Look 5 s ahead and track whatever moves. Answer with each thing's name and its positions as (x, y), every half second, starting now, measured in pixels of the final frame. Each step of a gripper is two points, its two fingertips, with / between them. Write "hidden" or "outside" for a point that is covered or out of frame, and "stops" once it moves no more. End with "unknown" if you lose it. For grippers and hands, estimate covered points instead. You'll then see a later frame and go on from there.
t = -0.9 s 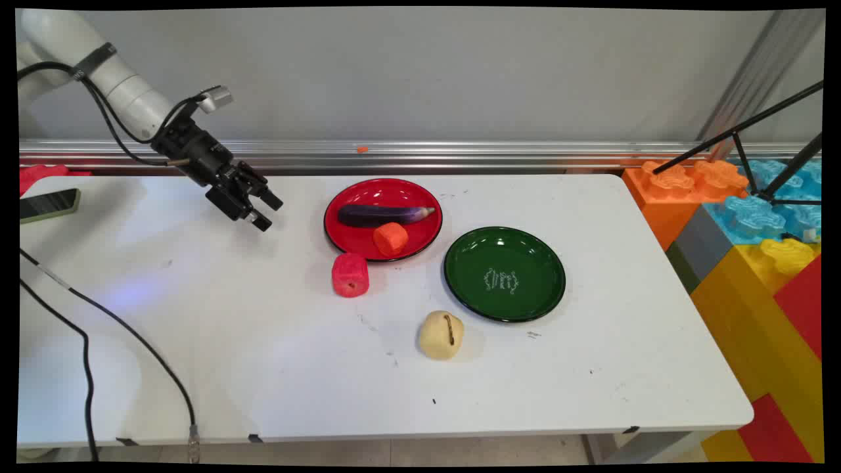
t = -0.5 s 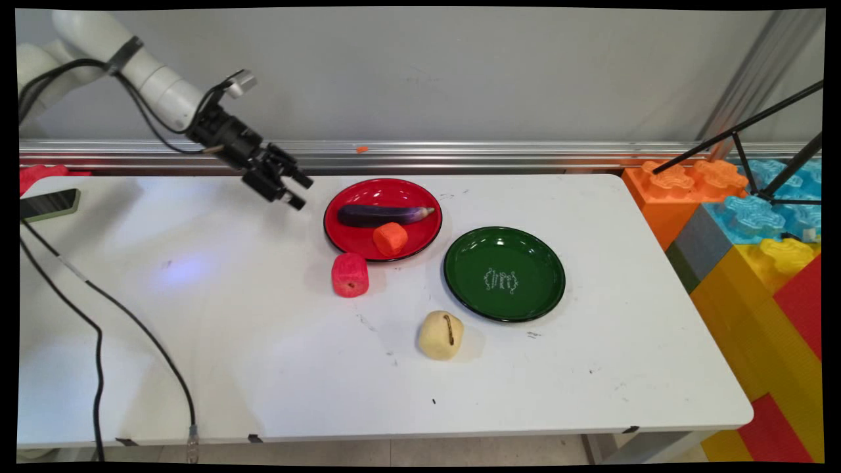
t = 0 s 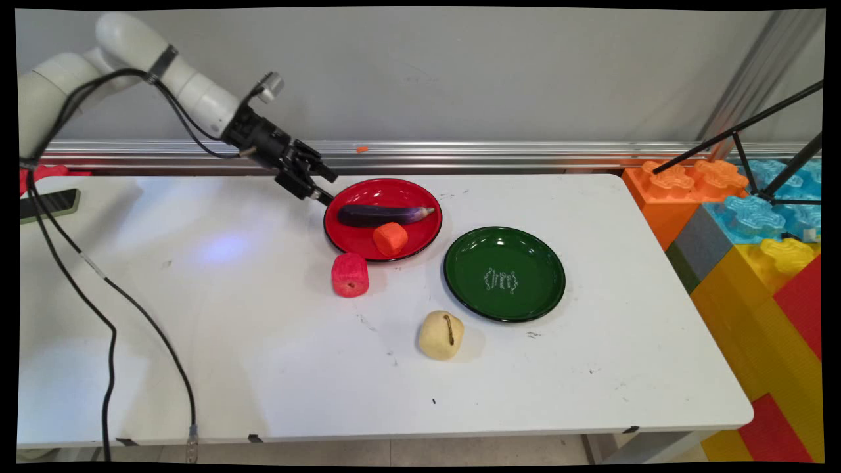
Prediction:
purple eggplant: (384, 214) (384, 214) (384, 214) (384, 214) (385, 210) (386, 197) (381, 192) (351, 215) (334, 252) (333, 284) (336, 299)
robot gripper: (328, 201)/(335, 177) (347, 213)/(354, 187) (354, 217)/(361, 194) (359, 221)/(367, 201) (361, 218)/(368, 202) (362, 205)/(368, 191) (357, 200)/(363, 185) (317, 219)/(327, 205) (296, 254)/(309, 238) (295, 284)/(309, 267) (298, 298)/(313, 281)

